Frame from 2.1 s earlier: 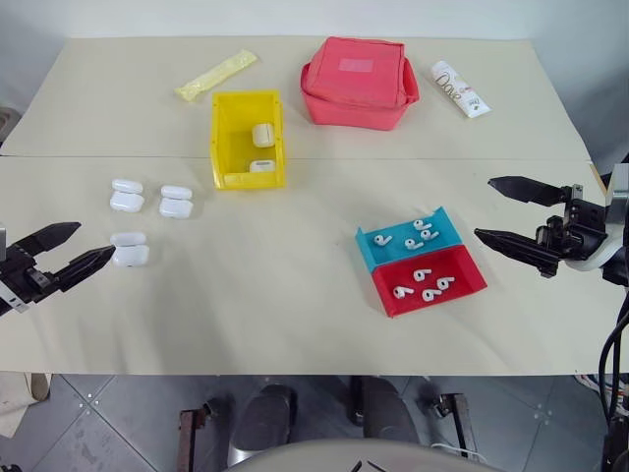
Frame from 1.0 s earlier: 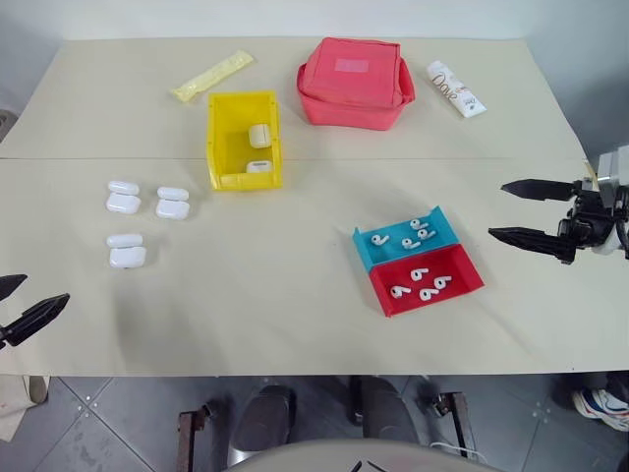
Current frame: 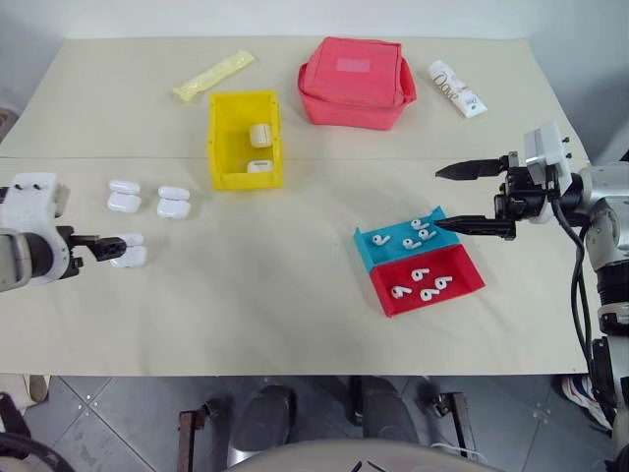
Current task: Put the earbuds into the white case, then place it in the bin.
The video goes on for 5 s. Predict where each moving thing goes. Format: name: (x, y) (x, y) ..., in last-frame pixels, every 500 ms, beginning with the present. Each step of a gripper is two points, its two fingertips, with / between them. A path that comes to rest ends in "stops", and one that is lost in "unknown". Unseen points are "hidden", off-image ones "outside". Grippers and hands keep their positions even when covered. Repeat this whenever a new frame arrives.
white earbud charging case: (128, 251) (126, 252) (163, 240) (210, 225) (258, 210) (309, 244) (327, 257) (334, 261) (336, 264) stops
left gripper: (98, 241)/(127, 246) (124, 248)/(149, 261) (161, 237)/(185, 256) (208, 220)/(231, 247) (255, 204)/(276, 238) (306, 229)/(322, 272) (324, 238)/(338, 284) (331, 243)/(345, 289) (333, 246)/(348, 291) stops
right gripper: (435, 174)/(433, 222) (437, 187)/(434, 234) (441, 190)/(438, 239) (447, 192)/(444, 242) (453, 195)/(449, 246) (460, 240)/(447, 282) (452, 263)/(439, 300) (442, 273)/(432, 305) (439, 280)/(430, 309) stops

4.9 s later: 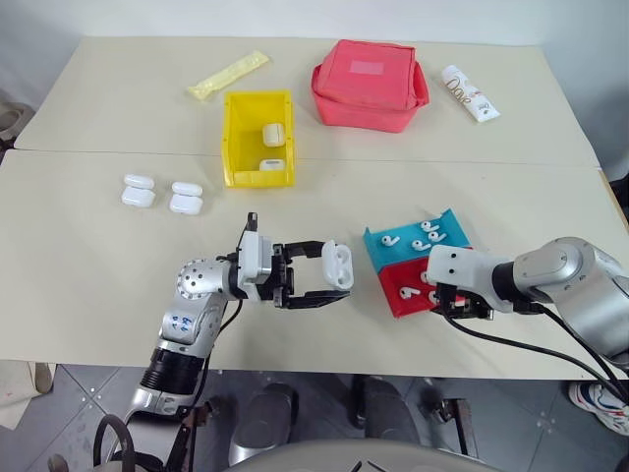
white earbud charging case: (338, 265) (339, 264) (339, 264) (341, 266) (351, 269) (351, 258) (355, 259) (362, 252) stops
white earbud: (437, 296) (436, 296) (427, 296) (402, 287) (372, 243) (363, 239) (368, 243) (373, 236) (375, 237) (372, 241) (370, 240)
left gripper: (335, 247)/(350, 293) (336, 246)/(351, 292) (336, 245)/(351, 291) (340, 248)/(352, 294) (353, 250)/(359, 302) (353, 238)/(360, 292) (357, 240)/(364, 292) (362, 236)/(371, 284) stops
right gripper: (438, 283)/(429, 311) (437, 285)/(429, 310) (428, 290)/(425, 303) (401, 278)/(395, 296) (370, 235)/(361, 253) (361, 231)/(354, 248) (365, 235)/(358, 253) (370, 229)/(365, 247) (372, 230)/(368, 248) (367, 234)/(366, 253) (366, 232)/(366, 254)

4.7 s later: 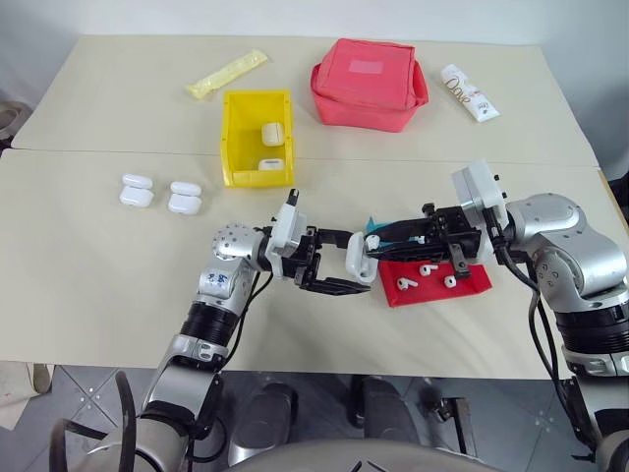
white earbud charging case: (362, 258) (361, 250) (359, 231) (350, 208) (337, 205) (331, 208) (329, 210) (327, 211) stops
white earbud: (371, 242) (370, 238) (367, 222) (358, 198) (345, 195) (339, 198) (336, 200) (333, 201) stops
left gripper: (362, 240)/(371, 288) (360, 234)/(369, 279) (357, 216)/(369, 261) (346, 194)/(363, 240) (333, 193)/(352, 235) (328, 196)/(347, 237) (325, 198)/(346, 239) (323, 198)/(345, 239) stops
right gripper: (367, 235)/(366, 254) (365, 229)/(366, 254) (373, 223)/(374, 248) (427, 228)/(417, 255) (509, 250)/(482, 288) (503, 236)/(472, 275) (430, 199)/(410, 233) (401, 206)/(389, 233) (394, 213)/(383, 238) stops

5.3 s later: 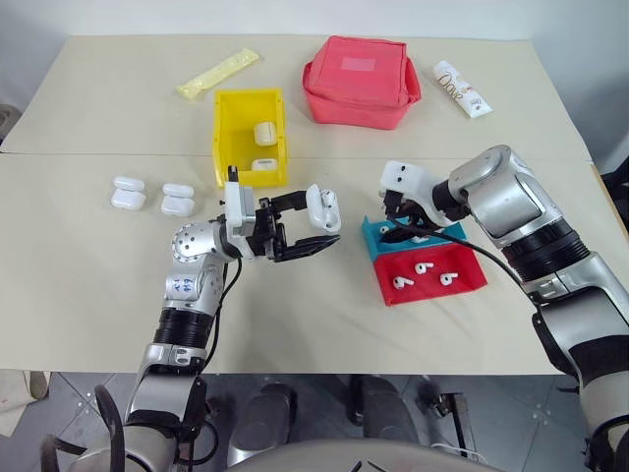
white earbud charging case: (323, 208) (325, 209) (330, 209) (337, 209) (339, 210) (342, 211) (343, 214) (337, 222) stops
white earbud: (329, 199) (331, 198) (337, 199) (344, 199) (346, 199) (350, 200) (351, 204) (344, 211) stops
white earbud: (387, 231) (384, 217) (372, 197) (356, 193) (345, 205) (346, 214) (349, 220) (343, 228) stops
left gripper: (318, 197)/(340, 237) (320, 197)/(342, 237) (327, 197)/(347, 238) (335, 197)/(352, 238) (337, 198)/(354, 240) (340, 199)/(356, 241) (341, 203)/(356, 245) (335, 209)/(350, 252) stops
right gripper: (389, 215)/(379, 240) (383, 212)/(378, 223) (369, 191)/(365, 202) (353, 185)/(349, 198) (342, 198)/(337, 211) (344, 207)/(338, 221) (347, 213)/(342, 228) (341, 220)/(336, 236) (341, 220)/(334, 244) (341, 220)/(333, 252) (355, 221)/(345, 252)

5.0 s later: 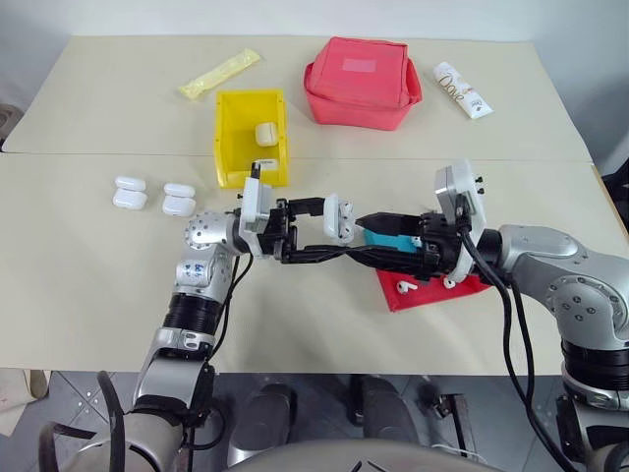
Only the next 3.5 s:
white earbud charging case: (339, 219) (345, 214) (345, 211) (337, 193) (305, 160) (246, 136) stops
left gripper: (336, 205)/(351, 249) (345, 197)/(348, 237) (346, 195)/(347, 235) (334, 175)/(342, 215) (295, 148)/(316, 181) (232, 124)/(261, 146) (245, 126)/(273, 169) (218, 210)/(231, 257)
right gripper: (355, 221)/(345, 252) (370, 181)/(355, 211) (322, 195)/(316, 205) (389, 191)/(384, 197) (452, 202)/(448, 239) (448, 200)/(434, 239) (447, 199)/(438, 241) (464, 225)/(466, 265)

